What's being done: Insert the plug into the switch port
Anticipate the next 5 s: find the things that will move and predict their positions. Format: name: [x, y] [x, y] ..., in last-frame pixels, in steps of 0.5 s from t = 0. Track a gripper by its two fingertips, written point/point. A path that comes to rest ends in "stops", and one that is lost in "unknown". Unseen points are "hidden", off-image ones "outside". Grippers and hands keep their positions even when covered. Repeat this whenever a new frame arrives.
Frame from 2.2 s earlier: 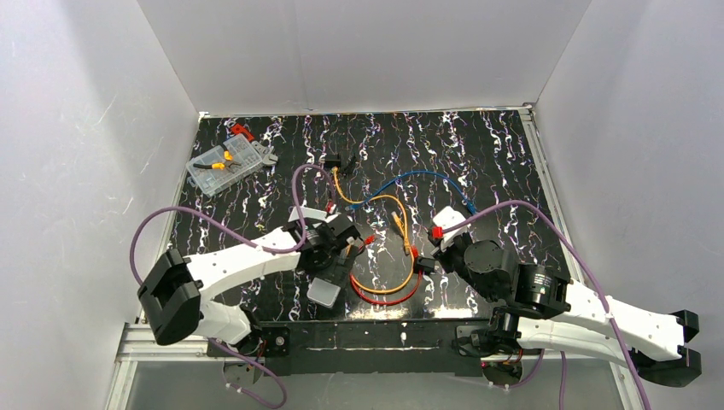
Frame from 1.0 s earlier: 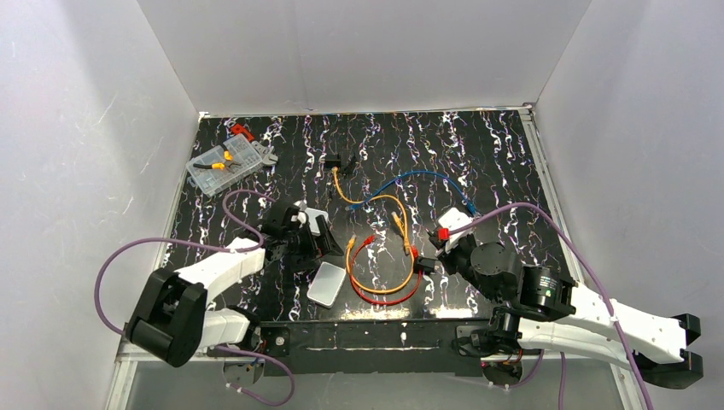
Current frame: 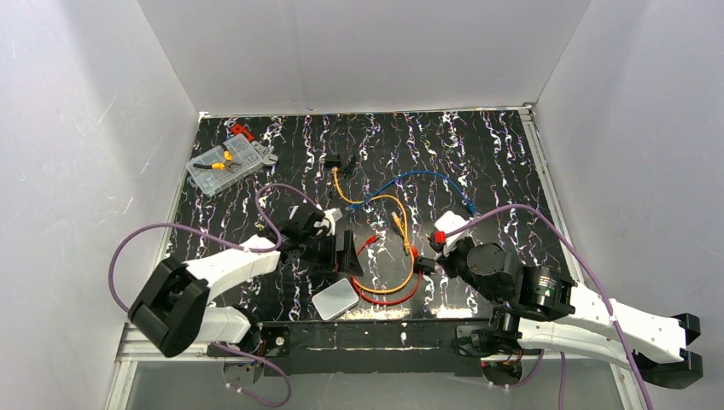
red network cable: [385, 273] [385, 273] [385, 273] [385, 273] [385, 272] [385, 269] [387, 254] [388, 248] stops
yellow network cable: [381, 258] [381, 258] [381, 258] [381, 258] [381, 258] [382, 257] [384, 250] [386, 245] stops
robot's left gripper: [341, 275]/[363, 274] [323, 275]/[346, 273] [310, 315]/[333, 304] [317, 315]/[340, 303] [319, 313]/[342, 300] [319, 312]/[342, 299] [318, 311]/[341, 298] [320, 309]/[343, 296] [319, 309]/[342, 296] [322, 306]/[346, 293] [319, 293]/[345, 281]
robot's right gripper: [432, 241]/[432, 241] [419, 252]/[419, 252] [388, 270]/[388, 270] [370, 287]/[370, 287] [373, 311]/[373, 311] [369, 309]/[369, 309] [363, 277]/[363, 277] [360, 277]/[360, 277] [359, 290]/[359, 290] [363, 294]/[363, 294] [363, 301]/[363, 301]

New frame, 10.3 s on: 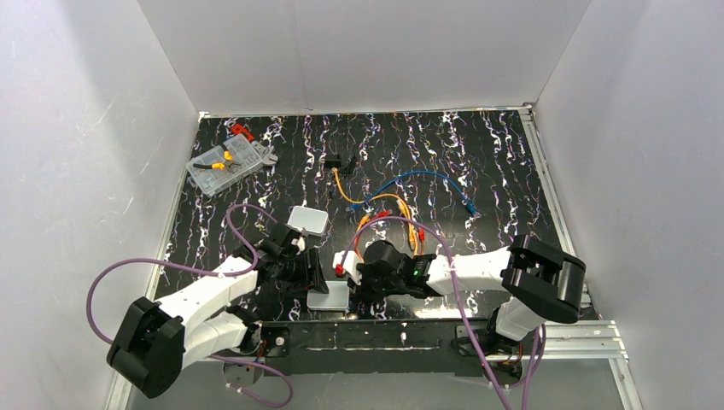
white network switch box: [328, 296] [328, 300] [328, 304] [332, 309] [336, 310] [335, 309] [333, 302] [330, 294] [323, 292] stops
robot's left gripper: [314, 295]/[330, 292] [314, 302]/[327, 299] [314, 312]/[324, 310] [318, 314]/[325, 312] [321, 310]/[327, 309] [321, 308]/[326, 307] [321, 291]/[335, 290] [308, 282]/[333, 280] [296, 279]/[326, 277] [287, 274]/[318, 269] [282, 268]/[313, 263]
robot's right gripper: [353, 295]/[353, 295] [353, 297]/[353, 297] [350, 296]/[350, 296] [355, 302]/[355, 302] [359, 311]/[359, 311] [358, 310]/[358, 310] [358, 305]/[358, 305] [348, 294]/[348, 294] [342, 289]/[342, 289] [344, 288]/[344, 285] [348, 264]/[353, 243]

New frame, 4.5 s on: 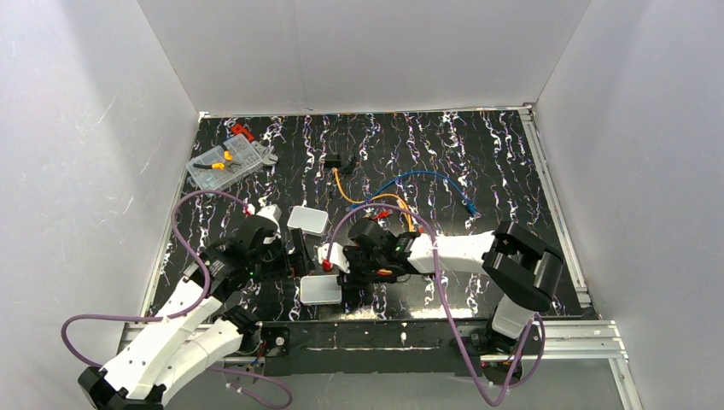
black power adapter with cord and plug: [398, 275] [398, 275] [398, 275] [398, 275] [398, 275] [395, 270] [382, 257] [363, 245] [348, 243] [342, 244] [340, 245]
robot's left gripper: [284, 271]/[314, 266] [281, 266]/[312, 262] [283, 261]/[314, 259] [287, 260]/[317, 259] [289, 261]/[320, 260] [297, 265]/[327, 264] [301, 268]/[330, 264] [300, 272]/[328, 263] [296, 271]/[322, 260] stops
robot's right gripper: [345, 288]/[344, 272] [364, 243]/[379, 223] [414, 244]/[440, 238] [421, 262]/[447, 262] [425, 268]/[438, 268] [422, 255]/[435, 253] [400, 231]/[412, 228] [360, 218]/[371, 212] [331, 226]/[339, 217] [329, 233]/[337, 224] [335, 241]/[342, 232]

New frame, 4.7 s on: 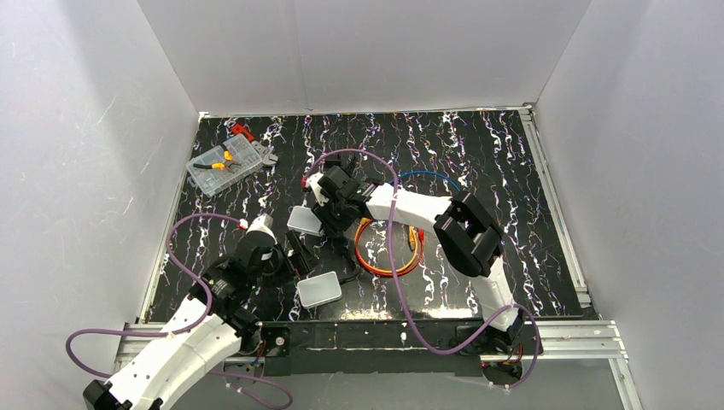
white network switch box: [319, 289] [318, 290] [317, 291] [317, 291] [317, 291] [317, 291] [319, 287] [322, 283] [325, 282] [330, 283] [335, 282]
black power adapter with cord and plug: [340, 245] [339, 245] [338, 246] [338, 246] [338, 246] [338, 246] [338, 241] [335, 232] [333, 222] stops
robot's left gripper: [293, 273]/[320, 262] [292, 274]/[319, 263] [292, 275]/[319, 263] [292, 275]/[318, 264] [292, 273]/[319, 263] [295, 269]/[321, 258] [300, 273]/[325, 263] [307, 281]/[330, 272] [311, 281]/[333, 271] [314, 279]/[337, 268] [325, 273]/[344, 259]
robot's right gripper: [329, 233]/[336, 225] [336, 241]/[343, 233] [328, 236]/[335, 227] [328, 231]/[342, 214] [354, 254]/[367, 241] [362, 291]/[362, 291] [353, 287]/[353, 287] [345, 266]/[345, 266] [340, 245]/[340, 245] [355, 247]/[362, 243] [392, 231]/[406, 225]

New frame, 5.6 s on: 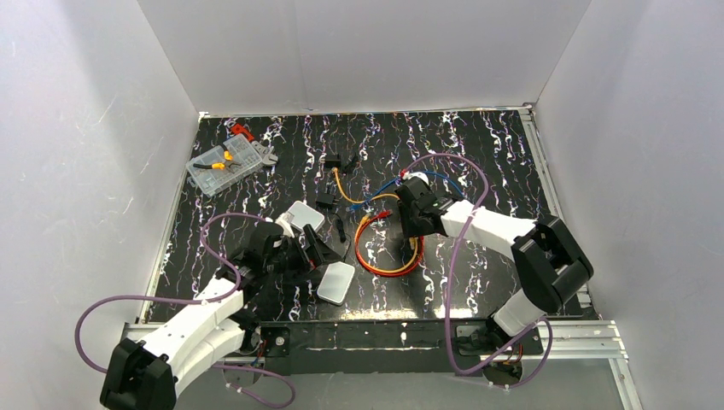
yellow network cable: [377, 207] [377, 207] [377, 204] [380, 192] [397, 171] [416, 158] [397, 166] [381, 167] [364, 162] [349, 157] [343, 155]
robot's left gripper: [322, 272]/[341, 258] [319, 273]/[339, 260] [317, 274]/[338, 262] [313, 277]/[334, 265] [301, 263]/[325, 254] [295, 251]/[321, 247] [317, 243]/[336, 241] [344, 232]/[354, 228] [357, 218]/[359, 214] [361, 220]/[361, 217] [363, 222]/[363, 220]
robot's right gripper: [408, 230]/[422, 228] [407, 224]/[416, 223] [411, 223]/[411, 223] [414, 196]/[414, 196] [430, 175]/[430, 175] [452, 171]/[452, 171] [432, 186]/[432, 186] [407, 184]/[407, 184] [388, 184]/[388, 184] [378, 180]/[378, 180] [371, 182]/[371, 182]

